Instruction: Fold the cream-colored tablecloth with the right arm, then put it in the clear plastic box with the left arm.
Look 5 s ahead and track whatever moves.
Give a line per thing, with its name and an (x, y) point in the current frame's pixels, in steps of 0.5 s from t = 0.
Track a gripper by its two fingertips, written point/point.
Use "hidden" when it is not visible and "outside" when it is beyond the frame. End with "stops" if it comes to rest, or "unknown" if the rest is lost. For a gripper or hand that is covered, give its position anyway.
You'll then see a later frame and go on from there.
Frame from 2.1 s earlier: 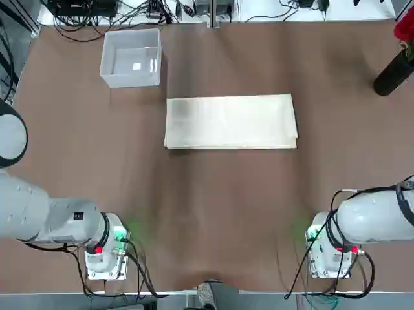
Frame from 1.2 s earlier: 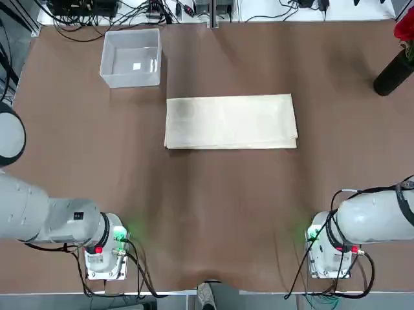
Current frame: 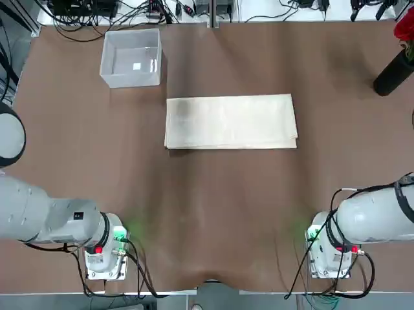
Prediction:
right gripper: (353, 21)/(378, 20) (336, 41)/(358, 43) (331, 51)/(351, 55) (323, 64)/(341, 69) (313, 77)/(330, 83) (301, 85)/(317, 93) (296, 99)/(312, 106) (292, 108)/(308, 115) (289, 110)/(303, 117) (285, 111)/(299, 119) (284, 113)/(297, 120)

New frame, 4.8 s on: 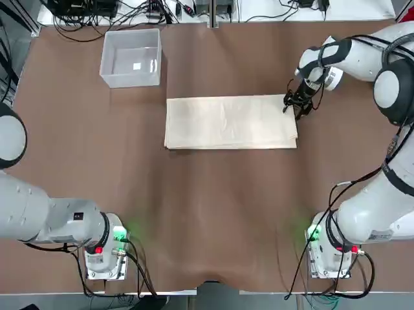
cream-colored tablecloth: (231, 122) (231, 122) (231, 122) (231, 122) (231, 122) (231, 122) (234, 120) (236, 118) stops
right gripper: (283, 112)/(297, 120) (284, 114)/(296, 120) (285, 116)/(295, 120) (286, 118)/(294, 119) (287, 118)/(292, 117) (287, 115)/(291, 114) (288, 108)/(292, 106) (290, 99)/(294, 98) (287, 93)/(290, 92) (283, 88)/(287, 87) (276, 85)/(280, 84)

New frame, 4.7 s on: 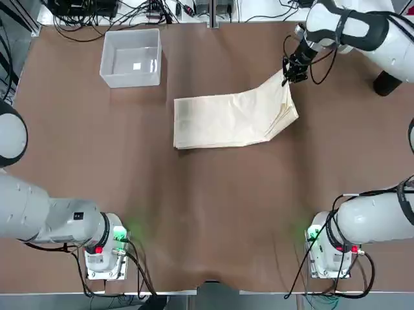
cream-colored tablecloth: (237, 116) (232, 116) (227, 117) (223, 117) (219, 119) (215, 119) (212, 119) (211, 118) (209, 118) stops
right gripper: (282, 86)/(286, 85) (273, 84)/(276, 83) (263, 82)/(267, 81) (254, 81)/(257, 79) (241, 85)/(245, 85) (230, 82)/(234, 82) (221, 81)/(225, 82) (212, 87)/(216, 87) (205, 90)/(209, 90) (201, 91)/(205, 90) (200, 93)/(204, 93)

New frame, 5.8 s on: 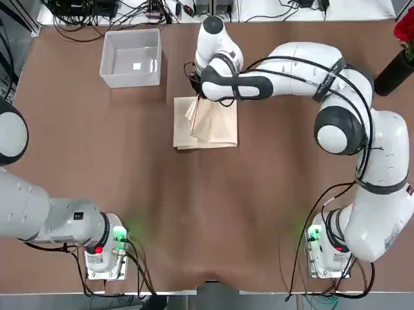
left gripper: outside outside outside outside (94, 49)/(112, 45) (123, 85)/(138, 80) (145, 97)/(161, 93) (159, 99)/(174, 94) (169, 108)/(183, 103) (171, 113)/(184, 107) (176, 113)/(187, 109)
right gripper: (197, 100)/(201, 99) (192, 97)/(198, 98) (186, 90)/(202, 96) (204, 74)/(222, 82) (229, 54)/(247, 62) (263, 28)/(284, 35) (298, 15)/(320, 21) (328, 5)/(353, 9) outside outside outside

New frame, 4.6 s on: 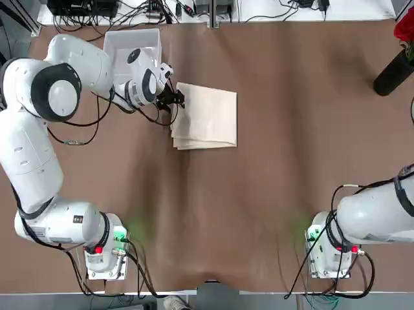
cream-colored tablecloth: (204, 116) (204, 117) (204, 115) (194, 113) (180, 115) (180, 119) (188, 125) (197, 128) (203, 128) (207, 125) (208, 123)
left gripper: (171, 113)/(184, 108) (177, 113)/(188, 109) (180, 106)/(185, 105) (170, 96)/(174, 95) (162, 91)/(166, 90) (172, 92)/(175, 92) (186, 100)/(190, 100) (199, 107)/(203, 107) (207, 111)/(213, 110) (208, 108)/(218, 106) (203, 84)/(220, 81)

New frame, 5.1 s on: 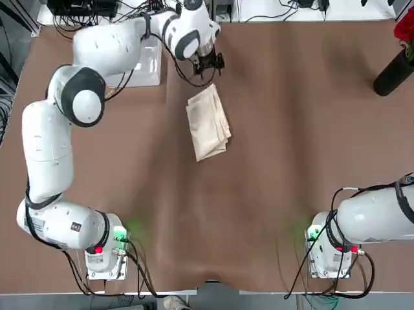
left gripper: (202, 79)/(220, 75) (185, 76)/(202, 70) (174, 84)/(191, 77) (173, 101)/(189, 94) (175, 107)/(190, 100) (179, 112)/(191, 105) (182, 121)/(193, 112) (185, 119)/(196, 108) (190, 116)/(198, 108) (196, 113)/(200, 109) (195, 102)/(199, 100)

